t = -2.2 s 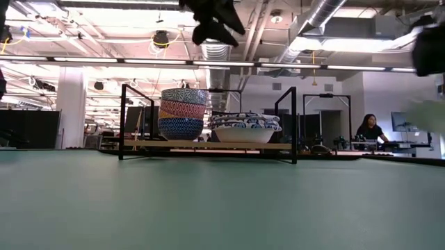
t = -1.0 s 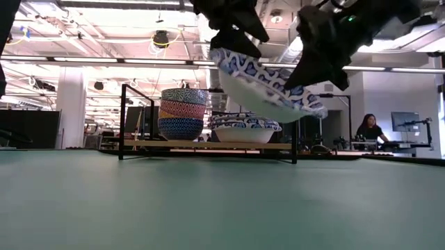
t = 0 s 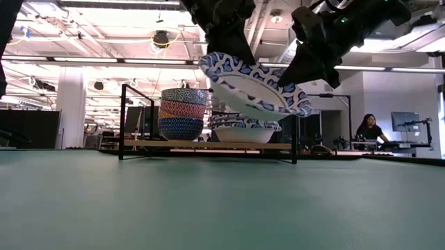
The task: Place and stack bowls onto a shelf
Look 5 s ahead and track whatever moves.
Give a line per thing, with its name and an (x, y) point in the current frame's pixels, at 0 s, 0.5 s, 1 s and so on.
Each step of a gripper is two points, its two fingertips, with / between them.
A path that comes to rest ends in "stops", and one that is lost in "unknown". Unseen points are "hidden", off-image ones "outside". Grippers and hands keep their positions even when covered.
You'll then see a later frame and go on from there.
white bowl with blue patterned rim: (255, 87) (247, 82) (240, 76) (235, 74) (240, 87) (242, 102) (244, 112) (244, 116) (245, 119) stops
robot's left gripper: (250, 68)/(253, 64) (249, 68)/(249, 68) (240, 56)/(240, 56) (237, 67)/(237, 67) (242, 82)/(242, 82) (243, 94)/(243, 93) (236, 93)/(239, 90) (242, 58)/(243, 56) (246, 23)/(246, 23) (261, 22)/(261, 22) outside
robot's right gripper: (277, 85)/(278, 86) (265, 59)/(267, 62) (282, 72)/(289, 78) (282, 68)/(289, 76) (279, 65)/(287, 73) (275, 63)/(282, 71) (275, 64)/(283, 73) outside/(267, 2) outside outside outside

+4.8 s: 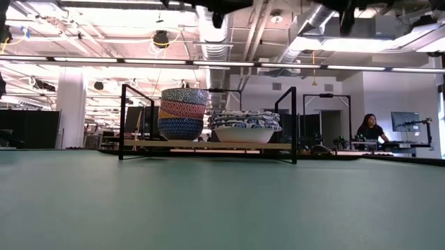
robot's left gripper: (254, 2)/(254, 2) outside outside outside (163, 31)/(163, 31) (144, 21)/(144, 21) outside (117, 6)/(117, 6) (114, 25)/(114, 25) (115, 39)/(115, 39) (114, 39)/(114, 39)
robot's right gripper: outside outside outside outside (355, 1)/(354, 2) (366, 5)/(365, 5) (365, 4)/(364, 4) (367, 7)/(365, 8) (370, 8)/(368, 10) (374, 31)/(373, 32) (369, 46)/(368, 46)

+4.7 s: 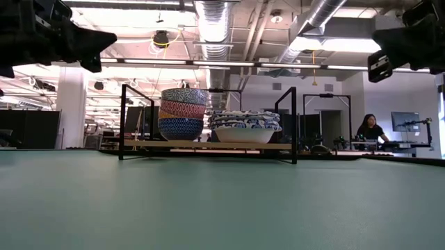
robot's left gripper: (115, 37)/(115, 37) (111, 48)/(111, 48) (109, 41)/(109, 41) (105, 20)/(105, 20) (109, 40)/(109, 40) (108, 54)/(108, 54) (113, 64)/(113, 64) stops
robot's right gripper: (375, 35)/(374, 36) (370, 48)/(369, 49) (374, 48)/(372, 49) (374, 49)/(372, 49) (374, 49)/(372, 50) (374, 50)/(372, 51) (374, 50)/(372, 51) (374, 50)/(372, 51) (346, 45)/(345, 47) (343, 61)/(343, 64) (349, 96)/(350, 98)

